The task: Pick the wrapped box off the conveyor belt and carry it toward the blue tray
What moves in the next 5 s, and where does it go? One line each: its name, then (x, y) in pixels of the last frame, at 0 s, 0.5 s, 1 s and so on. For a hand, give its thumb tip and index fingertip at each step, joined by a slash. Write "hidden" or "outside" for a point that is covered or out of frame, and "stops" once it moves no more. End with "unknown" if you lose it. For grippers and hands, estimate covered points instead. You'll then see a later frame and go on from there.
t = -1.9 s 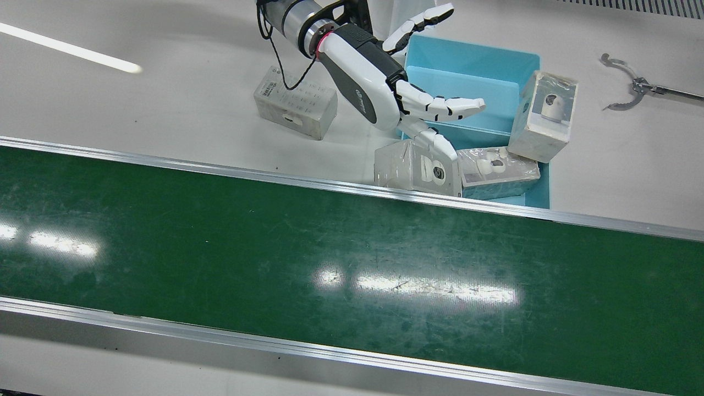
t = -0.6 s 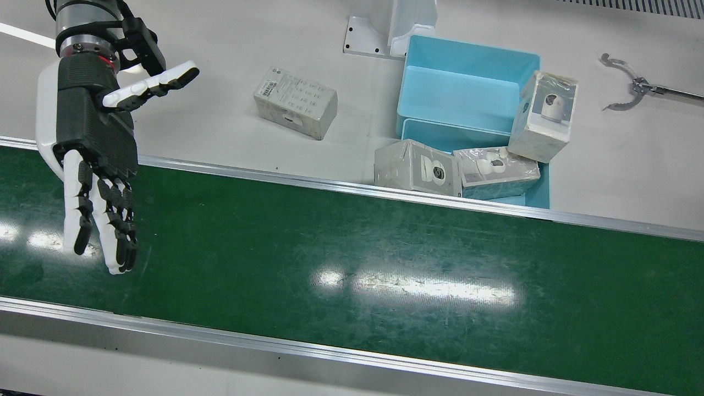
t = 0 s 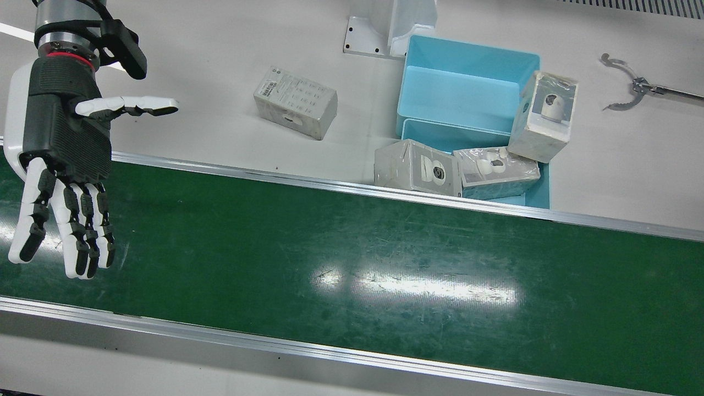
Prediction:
plastic-wrapped white box: hidden hidden hidden hidden hidden hidden (703, 311) (700, 309) (695, 306) (685, 304) (663, 301)
five-fingered robot hand: (177, 107)/(19, 261) (179, 106)/(32, 261) (183, 107)/(47, 261) (189, 112)/(63, 260) (195, 115)/(78, 259) (199, 109)/(82, 253) (202, 103)/(86, 247) (207, 117)/(90, 262) (211, 132)/(95, 278) (214, 143)/(101, 289) (213, 145)/(107, 287)

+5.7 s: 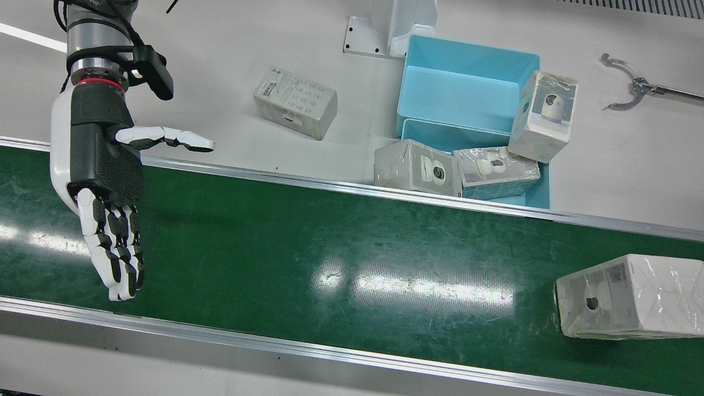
plastic-wrapped white box: (634, 298) (610, 294) (587, 291) (565, 288) (542, 284) (519, 281) (496, 278) (472, 274) (448, 271) (424, 268) (400, 264)
five-fingered robot hand: (212, 146)/(114, 285) (212, 147)/(116, 284) (213, 145)/(117, 284) (214, 142)/(119, 285) (215, 143)/(124, 288) (217, 144)/(129, 290) (221, 148)/(135, 294) (226, 155)/(141, 300) (231, 162)/(148, 305) (237, 168)/(157, 310) (243, 174)/(168, 313)

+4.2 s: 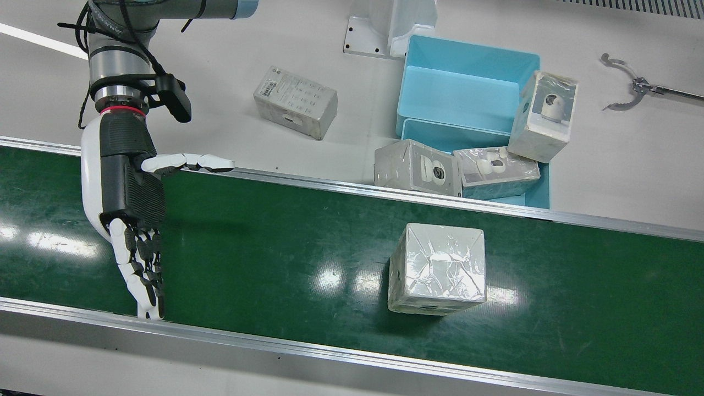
plastic-wrapped white box: (437, 270) (412, 266) (388, 263) (363, 259) (338, 256) (311, 253) (290, 249) (271, 244) (252, 240) (280, 211) (328, 173)
five-fingered robot hand: (233, 165)/(152, 308) (240, 171)/(163, 311) (245, 175)/(170, 314) (248, 175)/(173, 314) (255, 179)/(182, 317) (263, 184)/(192, 321) (267, 187)/(209, 311) (270, 188)/(229, 296) (273, 190)/(248, 281) (298, 160)/(287, 250) (332, 116)/(334, 214)

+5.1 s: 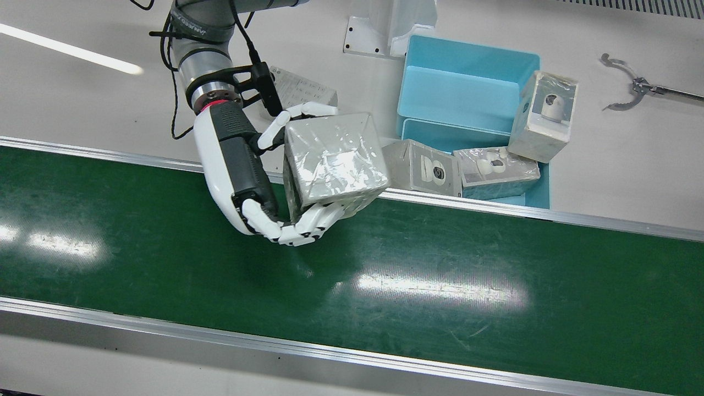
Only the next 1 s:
plastic-wrapped white box: (333, 168) (403, 111) (472, 54)
five-fingered robot hand: (336, 111)/(339, 210) (388, 66)/(404, 149) (441, 21)/(469, 89)

